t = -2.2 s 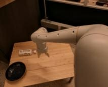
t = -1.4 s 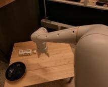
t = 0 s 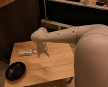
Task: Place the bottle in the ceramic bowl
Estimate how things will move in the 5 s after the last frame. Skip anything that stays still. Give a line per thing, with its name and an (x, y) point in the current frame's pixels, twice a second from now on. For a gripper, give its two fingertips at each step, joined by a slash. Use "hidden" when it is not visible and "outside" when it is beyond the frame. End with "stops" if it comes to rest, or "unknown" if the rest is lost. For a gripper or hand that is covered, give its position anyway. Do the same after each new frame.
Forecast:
robot's right gripper: (38, 57)/(48, 56) (38, 57)/(48, 56) (39, 51)/(49, 49) (40, 46)/(48, 42) (39, 47)/(44, 42) (38, 48)/(42, 41) (36, 46)/(39, 39) (36, 46)/(39, 39) (36, 46)/(39, 39) (36, 46)/(39, 39) (37, 47)/(38, 40)

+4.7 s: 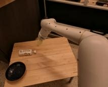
clear plastic bottle with white label: (27, 52) (27, 52) (27, 52) (27, 52) (27, 52) (27, 52) (27, 52) (26, 53) (26, 53) (25, 54) (26, 54)
robot's right gripper: (36, 46)/(39, 39) (37, 48)/(38, 40) (37, 48)/(37, 40) (35, 50)/(35, 42) (32, 51)/(31, 44) (30, 53)/(29, 46) (29, 56)/(28, 48) (28, 57)/(27, 49) (27, 57)/(26, 50) (27, 56)/(26, 51) (27, 54)/(27, 53)

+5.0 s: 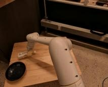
clear plastic bottle with white label: (26, 54) (25, 52) (24, 54) (23, 55) (23, 55) (20, 55) (18, 59) (16, 63) (15, 66) (15, 68) (15, 69)
robot's right gripper: (27, 54)/(27, 53) (26, 50)/(26, 50) (24, 52)/(24, 51) (24, 53)/(24, 52) (24, 53)/(24, 52) (21, 53)/(20, 52) (18, 55)/(17, 54) (16, 60)/(16, 59) (16, 62)/(15, 62) (16, 66)/(15, 65) (17, 70)/(14, 66)

